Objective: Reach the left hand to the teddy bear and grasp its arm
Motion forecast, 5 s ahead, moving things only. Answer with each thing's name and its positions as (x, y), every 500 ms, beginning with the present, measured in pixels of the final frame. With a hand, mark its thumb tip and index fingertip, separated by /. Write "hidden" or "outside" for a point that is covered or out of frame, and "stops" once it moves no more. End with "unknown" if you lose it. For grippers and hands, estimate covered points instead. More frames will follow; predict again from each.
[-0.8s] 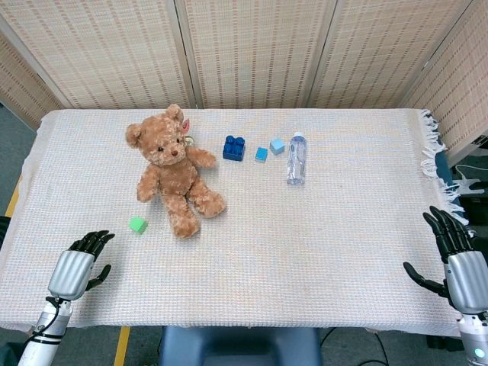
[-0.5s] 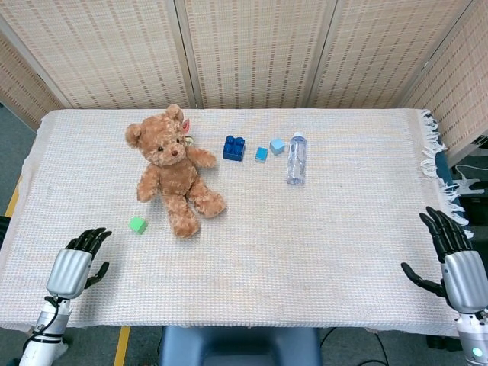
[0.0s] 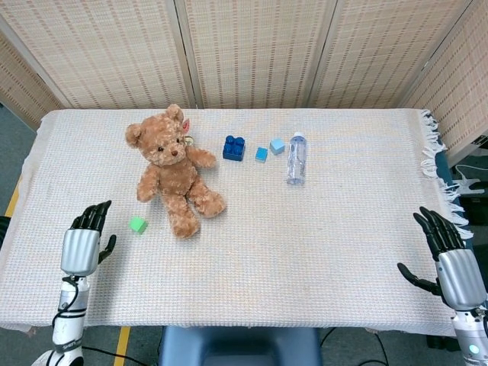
left robot hand: (114, 236)/(111, 201) (128, 216)/(121, 181) (139, 207)/(133, 178) (150, 205)/(144, 179) (157, 207)/(147, 177) (160, 203)/(148, 174) (158, 201)/(149, 176) (156, 202)/(149, 181) (157, 202)/(151, 183) stops
right robot hand: (399, 264)/(414, 213) (397, 265)/(412, 213) (396, 265)/(409, 214) (396, 265)/(409, 214) (397, 265)/(410, 214) (395, 265)/(408, 214) (394, 266)/(406, 215) stops

